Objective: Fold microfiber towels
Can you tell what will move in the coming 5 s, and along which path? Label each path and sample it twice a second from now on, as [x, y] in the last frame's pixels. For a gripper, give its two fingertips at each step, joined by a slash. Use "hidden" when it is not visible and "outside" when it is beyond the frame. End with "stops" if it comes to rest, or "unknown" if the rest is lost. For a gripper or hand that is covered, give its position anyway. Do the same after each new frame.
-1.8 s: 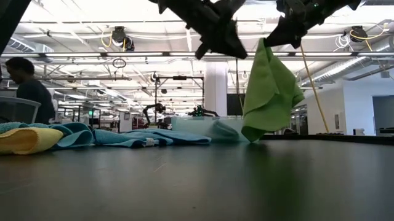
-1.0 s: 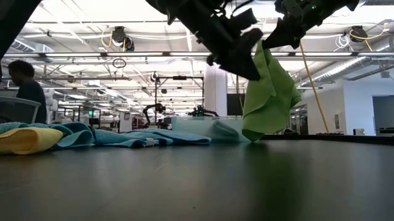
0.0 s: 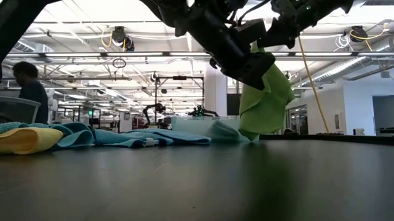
green microfiber towel: [264, 96] [257, 98] [253, 95] [249, 93] [248, 89] [248, 88] [246, 89] [244, 93] [240, 93] [235, 92] [231, 91]
robot's left gripper: [257, 84]/[263, 87] [256, 84]/[263, 86] [249, 86]/[255, 89] [249, 84]/[251, 85] [243, 71]/[243, 71] [248, 78]/[253, 78] [250, 84]/[257, 86] [250, 86]/[257, 87] [249, 86]/[256, 87] [245, 85]/[253, 87] [241, 83]/[248, 85]
robot's right gripper: [255, 46]/[255, 46] [249, 48]/[249, 48] [243, 36]/[243, 36] [243, 37]/[243, 37] [243, 38]/[243, 38] [243, 37]/[243, 37] [238, 38]/[238, 38] [235, 40]/[235, 40] [231, 35]/[231, 35] [229, 30]/[229, 30] [229, 30]/[229, 30]

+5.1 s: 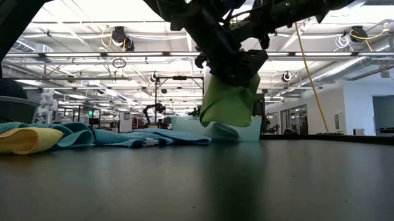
green microfiber towel: [230, 90] [241, 96] [237, 90] [234, 87] [234, 88] [234, 88] [233, 88] [233, 87] [243, 100] [260, 115] [272, 100]
robot's left gripper: [241, 83]/[249, 85] [245, 82]/[253, 84] [241, 86]/[250, 87] [238, 85]/[246, 86] [238, 81]/[246, 82] [240, 80]/[249, 80] [238, 79]/[247, 80] [237, 79]/[246, 80] [246, 79]/[247, 79] [246, 85]/[246, 85] [241, 90]/[241, 90]
robot's right gripper: [230, 33]/[230, 33] [233, 41]/[233, 41] [231, 35]/[231, 35] [228, 28]/[228, 28] [229, 29]/[229, 29] [228, 27]/[228, 27] [226, 21]/[226, 21] [226, 20]/[226, 20] [235, 48]/[235, 48] [257, 72]/[257, 72] [266, 49]/[266, 49]

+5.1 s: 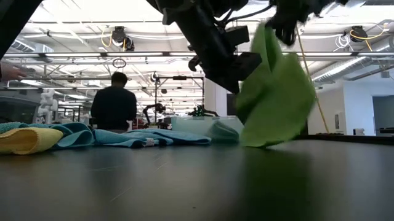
green microfiber towel: [274, 96] [298, 80] [277, 85] [260, 90] [255, 91] [248, 91] [238, 91] [230, 90] [228, 90] [230, 88] [228, 78]
robot's left gripper: [237, 92]/[238, 92] [233, 91]/[233, 91] [239, 54]/[240, 53] [242, 48]/[243, 48] [240, 52]/[244, 54] [242, 55]/[249, 60] [232, 55]/[239, 61] [221, 62]/[229, 68] [215, 52]/[222, 60] [212, 49]/[221, 57] [210, 57]/[219, 64]
robot's right gripper: [261, 28]/[261, 28] outside [258, 16]/[258, 16] [244, 23]/[244, 23] [240, 17]/[240, 17] [229, 21]/[229, 21] [226, 15]/[226, 15] [226, 13]/[226, 13] [225, 13]/[225, 13] [225, 12]/[225, 12] outside

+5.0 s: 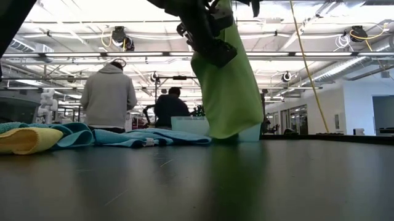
green microfiber towel: [228, 78] [228, 82] [226, 87] [232, 86] [262, 91] [259, 92] [255, 91] [249, 91] [241, 88] [229, 86] [224, 85]
robot's left gripper: [210, 57]/[219, 64] [209, 44]/[217, 51] [212, 33]/[212, 33] [210, 16]/[210, 16] [210, 24]/[211, 24] [243, 34]/[243, 34] [247, 43]/[251, 42] [249, 46]/[254, 47] [245, 47]/[254, 49] [237, 51]/[246, 53] [224, 49]/[233, 53]
robot's right gripper: outside outside [232, 30]/[232, 30] [248, 37]/[248, 37] [261, 20]/[261, 20] [252, 22]/[252, 22] [247, 17]/[247, 17] [238, 23]/[238, 23] [230, 15]/[230, 15] [224, 7]/[224, 7] [223, 6]/[223, 6]

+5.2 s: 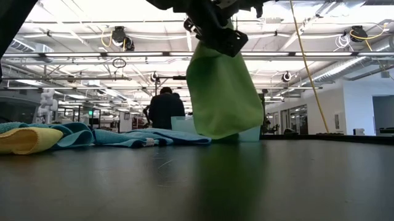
green microfiber towel: [223, 85] [225, 87] [227, 90] [228, 95] [226, 95] [228, 95] [237, 84] [248, 69] [249, 71] [246, 83] [252, 93]
robot's left gripper: [221, 47]/[230, 52] [225, 38]/[235, 43] [223, 35]/[234, 37] [221, 34]/[233, 35] [216, 35]/[227, 37] [223, 37]/[223, 37] [223, 14]/[224, 14] [228, 5]/[228, 5] outside [223, 2]/[223, 2] [203, 21]/[204, 21]
robot's right gripper: [223, 6]/[223, 6] [224, 7]/[224, 7] [223, 7]/[223, 7] [219, 18]/[219, 18] [215, 11]/[215, 11] [219, 16]/[219, 16] [245, 16]/[245, 16] [258, 11]/[258, 11] [260, 3]/[260, 3] [272, 30]/[272, 30] [297, 53]/[297, 53]

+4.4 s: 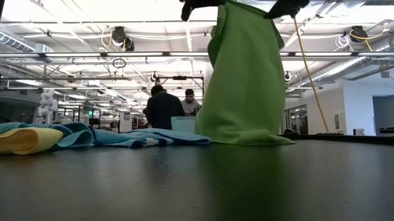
green microfiber towel: [244, 81] [251, 91] [257, 101] [248, 115] [270, 105] [252, 128] [252, 128] [253, 132] [259, 155] [280, 167] [280, 167]
blue microfiber towel with white tag: [151, 138] [151, 138] [151, 138] [145, 139] [141, 139] stops
robot's left gripper: [224, 1]/[224, 1] [207, 15]/[207, 15] [180, 50]/[180, 50] [162, 72]/[162, 72] [247, 41]/[252, 14] [250, 39]/outside [254, 116]/[272, 102] [232, 128]/[248, 117] [227, 130]/[243, 120] [232, 128]/[248, 116] [222, 126]/[244, 114]
robot's right gripper: [269, 26]/[269, 26] [289, 48]/[289, 48] [323, 68]/[323, 68] outside outside [387, 108]/[387, 108] [385, 104]/[385, 104] outside outside outside outside

